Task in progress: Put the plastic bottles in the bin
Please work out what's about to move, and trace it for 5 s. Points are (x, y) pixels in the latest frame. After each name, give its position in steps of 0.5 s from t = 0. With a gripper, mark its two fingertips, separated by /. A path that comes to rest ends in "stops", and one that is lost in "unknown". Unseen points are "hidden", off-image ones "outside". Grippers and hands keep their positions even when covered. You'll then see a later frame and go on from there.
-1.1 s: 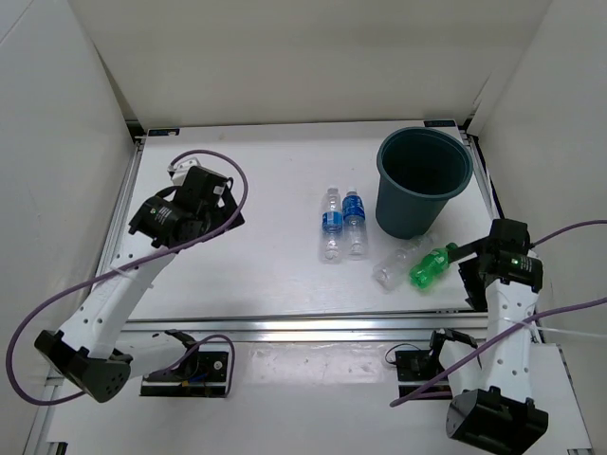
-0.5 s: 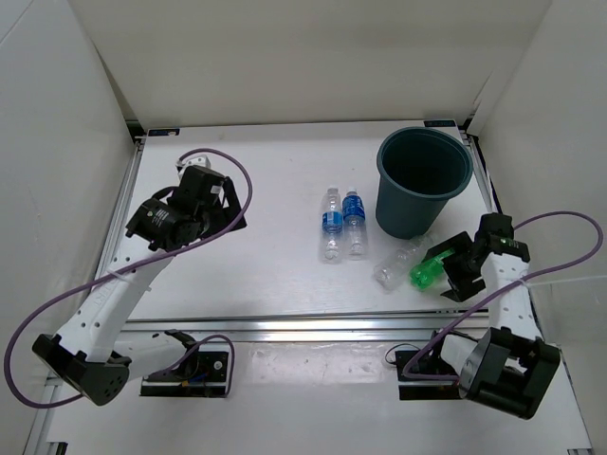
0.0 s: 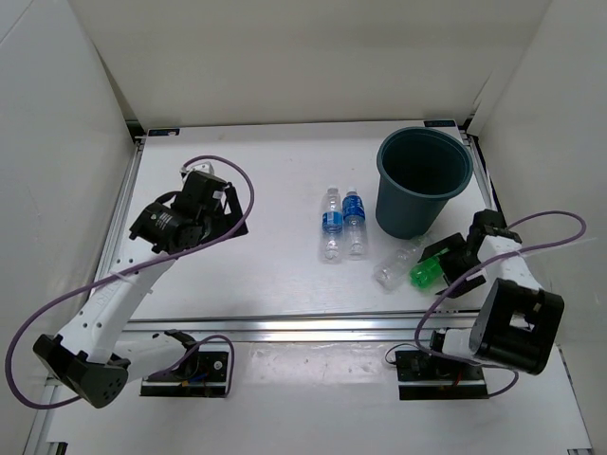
green plastic bottle: (432, 266) (456, 214) (487, 119) hidden hidden hidden hidden hidden hidden hidden hidden
blue-label water bottle: (332, 226) (332, 226) (332, 226) (332, 226) (332, 226) (332, 226) (318, 216) (363, 68) (422, 149) (439, 179) (436, 172)
robot's left gripper: (206, 236)/(242, 227) (210, 241)/(245, 229) (229, 243)/(262, 233) (259, 225)/(290, 214) (300, 222)/(329, 216) (318, 220)/(346, 215) (312, 208)/(331, 204) (360, 66)/(378, 62) (390, 140)/(419, 143) (229, 157)/(261, 144) (225, 220)/(256, 207)
robot's right gripper: (421, 263)/(437, 292) (427, 265)/(438, 286) (457, 132)/(469, 154) (433, 126)/(449, 158) (432, 122)/(444, 156) (428, 127)/(438, 160) (426, 137)/(436, 171) (435, 148)/(444, 183) (449, 154)/(459, 189) (427, 232)/(430, 269) (412, 247)/(424, 278)

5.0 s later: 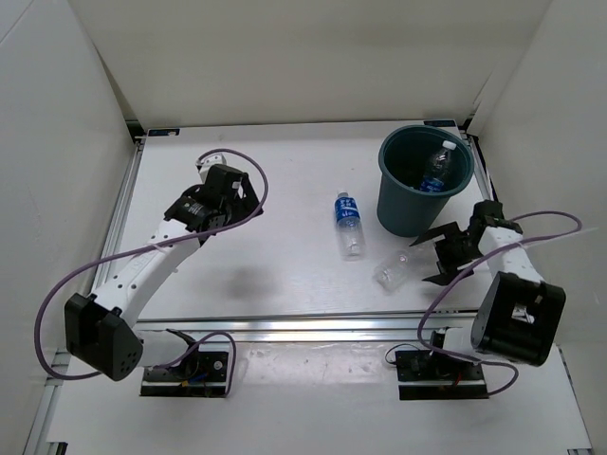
blue-label water bottle: (436, 173) (433, 172) (417, 171) stops
blue-label water bottle: (349, 225) (349, 225) (349, 225) (349, 225) (349, 225) (366, 224) (367, 224) (368, 225) (351, 230) (348, 154) (415, 137)
clear unlabeled bottle: (404, 263) (412, 259) (448, 180) (439, 154) (405, 161) stops
robot's left gripper: (225, 220)/(256, 207) (222, 235)/(254, 224) (243, 235)/(272, 223) (274, 221)/(302, 215) (324, 201)/(350, 197) (348, 228)/(367, 226) (345, 221)/(368, 215) (354, 219)/(375, 210) (335, 226)/(345, 220) (340, 106)/(353, 105) (395, 137)/(419, 142)
robot's right gripper: (412, 247)/(424, 278) (405, 258)/(415, 272) (442, 162)/(456, 179) (435, 118)/(467, 137) (435, 131)/(471, 151) (439, 148)/(475, 168) (435, 158)/(471, 178) (438, 166)/(473, 186) (436, 168)/(471, 188) (443, 163)/(477, 185) (468, 143)/(504, 169)

